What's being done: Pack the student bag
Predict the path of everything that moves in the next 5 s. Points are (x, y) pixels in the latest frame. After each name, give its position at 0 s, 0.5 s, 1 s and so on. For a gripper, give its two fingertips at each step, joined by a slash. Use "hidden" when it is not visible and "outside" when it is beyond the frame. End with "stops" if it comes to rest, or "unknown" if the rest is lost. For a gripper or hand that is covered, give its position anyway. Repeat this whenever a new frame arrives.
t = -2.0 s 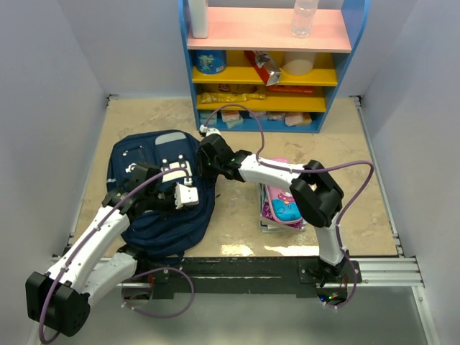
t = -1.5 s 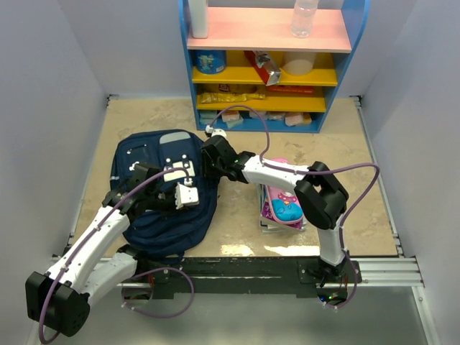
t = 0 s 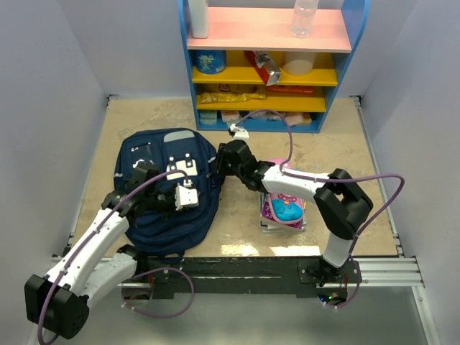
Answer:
right gripper: (214, 172)/(218, 175) (209, 175)/(214, 178) (220, 170)/(228, 183) (217, 181)/(223, 189) (212, 185)/(217, 190) (211, 185)/(214, 188) (214, 184)/(217, 187) (215, 182)/(219, 186) (214, 181)/(218, 185) (211, 183)/(214, 187) (208, 186)/(212, 189)

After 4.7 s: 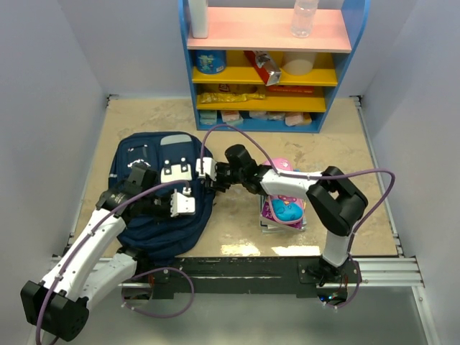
navy blue backpack: (162, 195) (161, 195) (163, 193) (165, 185) (165, 178) stops
left gripper: (162, 221)/(163, 218) (161, 222)/(162, 220) (162, 215)/(169, 211) (165, 196)/(180, 189) (165, 180)/(182, 172) (164, 174)/(181, 166) (163, 169)/(179, 161) (171, 161)/(186, 153) (177, 154)/(192, 149) stops

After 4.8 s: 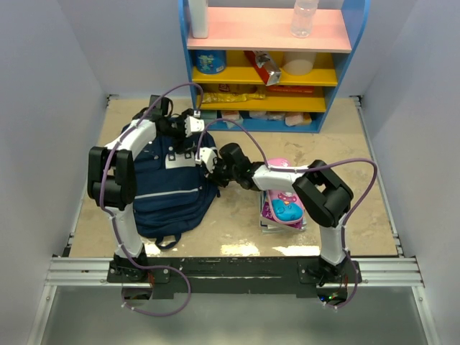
navy blue backpack: (167, 178) (168, 179) (168, 179) (170, 180) (173, 185) (167, 187) (163, 190) (161, 192) (160, 189) (159, 185) (160, 182)
left gripper: (178, 152)/(191, 147) (183, 152)/(195, 147) (189, 151)/(199, 147) (193, 151)/(200, 149) (193, 150)/(198, 148) (176, 148)/(181, 145) (161, 153)/(173, 151) (154, 159)/(173, 158) (166, 156)/(181, 155) (178, 154)/(189, 153) (180, 150)/(191, 148)
right gripper: (213, 180)/(216, 183) (213, 180)/(216, 183) (212, 180)/(215, 183) (214, 181)/(217, 184) (220, 185)/(223, 188) (220, 187)/(223, 190) (216, 187)/(219, 190) (213, 186)/(216, 189) (215, 185)/(218, 188) stops

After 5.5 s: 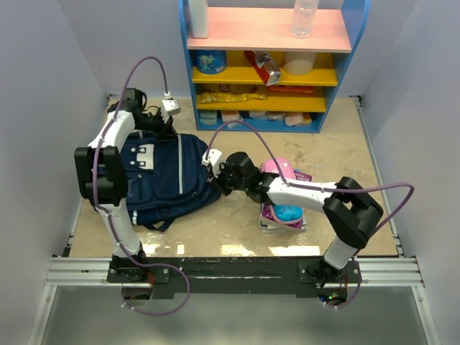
navy blue backpack: (156, 179) (161, 183) (161, 182) (162, 182) (164, 190) (167, 195) stops
left gripper: (169, 140)/(176, 139) (168, 138)/(173, 137) (168, 136)/(173, 134) (167, 134)/(174, 132) (167, 146)/(177, 143) (174, 154)/(193, 135) (234, 181)/(251, 181) (250, 186)/(266, 183) (250, 188)/(266, 184) (248, 189)/(265, 184) (242, 183)/(259, 176)
right gripper: (215, 186)/(218, 189) (199, 205)/(202, 208) (186, 210)/(192, 215) (194, 205)/(207, 212) (253, 184)/(266, 181) (280, 185)/(293, 192) (279, 180)/(292, 190) (276, 182)/(289, 192) (275, 182)/(289, 194) (267, 185)/(281, 195) (272, 186)/(284, 196)

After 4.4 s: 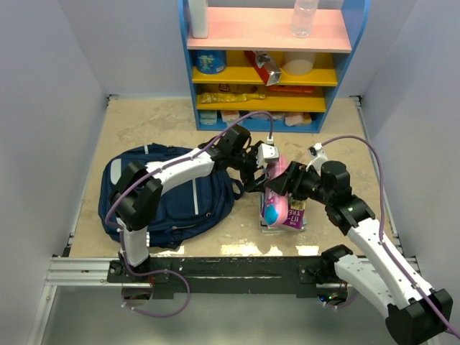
pink pencil case: (276, 190) (279, 190) (281, 189) (282, 186) (281, 184) (280, 183) (275, 184) (273, 184) (272, 185) (272, 184) (262, 184)
left gripper: (250, 191)/(267, 185) (244, 184)/(261, 178) (238, 178)/(255, 171) (203, 181)/(218, 174) (202, 196)/(217, 190) (205, 203)/(225, 195) (206, 195)/(219, 189) (210, 198)/(222, 191) (213, 208)/(229, 197) (209, 199)/(221, 193) (206, 191)/(223, 183)
right gripper: (266, 185)/(280, 195) (271, 186)/(283, 195) (276, 187)/(287, 196) (278, 185)/(288, 194) (276, 183)/(287, 192) (275, 182)/(285, 192) (270, 183)/(282, 192) (267, 183)/(279, 193) (267, 183)/(279, 193) (266, 183)/(278, 192) (257, 183)/(269, 191)

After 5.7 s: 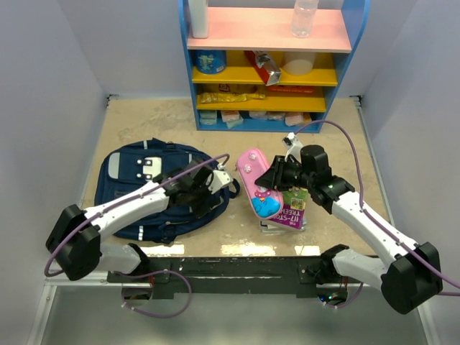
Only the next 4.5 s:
navy blue backpack: (162, 190) (161, 188) (156, 183) (154, 181) (154, 180) (159, 185) (164, 189) (169, 188) (202, 171) (194, 171)
pink pencil case: (259, 184) (259, 184) (259, 183) (251, 185) (232, 191) (205, 188) (187, 183) (183, 185) (202, 179) (200, 178)
left gripper: (200, 216)/(216, 205) (194, 221)/(203, 215) (191, 211)/(196, 209) (185, 202)/(190, 199) (179, 188)/(183, 185) (178, 196)/(182, 193) (176, 201)/(179, 198) (176, 200)/(180, 197) (186, 196)/(190, 193) (184, 193)/(187, 190)
right gripper: (254, 183)/(267, 191) (254, 182)/(267, 191) (254, 182)/(267, 190) (246, 184)/(258, 191) (228, 189)/(239, 193) (202, 181)/(209, 185) (193, 168)/(200, 174) (201, 182)/(209, 188) (231, 189)/(241, 194) (230, 185)/(242, 186)

